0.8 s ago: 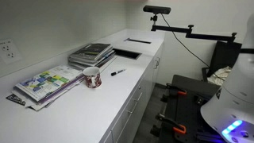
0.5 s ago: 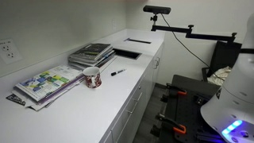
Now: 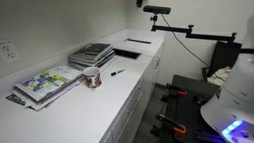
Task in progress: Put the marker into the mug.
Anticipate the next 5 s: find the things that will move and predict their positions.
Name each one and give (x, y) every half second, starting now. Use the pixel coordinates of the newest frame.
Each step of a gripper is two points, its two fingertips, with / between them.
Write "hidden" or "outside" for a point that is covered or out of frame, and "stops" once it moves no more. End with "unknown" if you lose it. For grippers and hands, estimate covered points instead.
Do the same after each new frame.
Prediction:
marker with black cap: (118, 72) (118, 72) (118, 72) (118, 72) (118, 72) (118, 72) (118, 72) (117, 72) (115, 71) (113, 65) (109, 58)
gripper: (138, 7)/(138, 6) (121, 39)/(126, 45) (116, 46)/(121, 53) (115, 47)/(120, 54) (112, 55)/(121, 60) (111, 64)/(120, 69) (115, 68)/(122, 72) (116, 71)/(118, 73) (115, 71)/(116, 72) (113, 66)/(114, 67) (108, 59)/(109, 60)

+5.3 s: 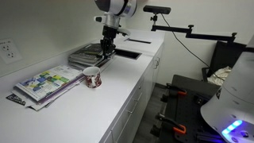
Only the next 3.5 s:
marker with black cap: (106, 57) (104, 55) (99, 57) (94, 61) (91, 67) (90, 73) (89, 75) (89, 76)
gripper: (104, 58)/(106, 59) (103, 56)/(104, 57) (96, 56)/(98, 57) (90, 59)/(92, 60) (87, 65)/(89, 65) (86, 68)/(89, 68) (82, 63)/(92, 65) (82, 61)/(92, 64)

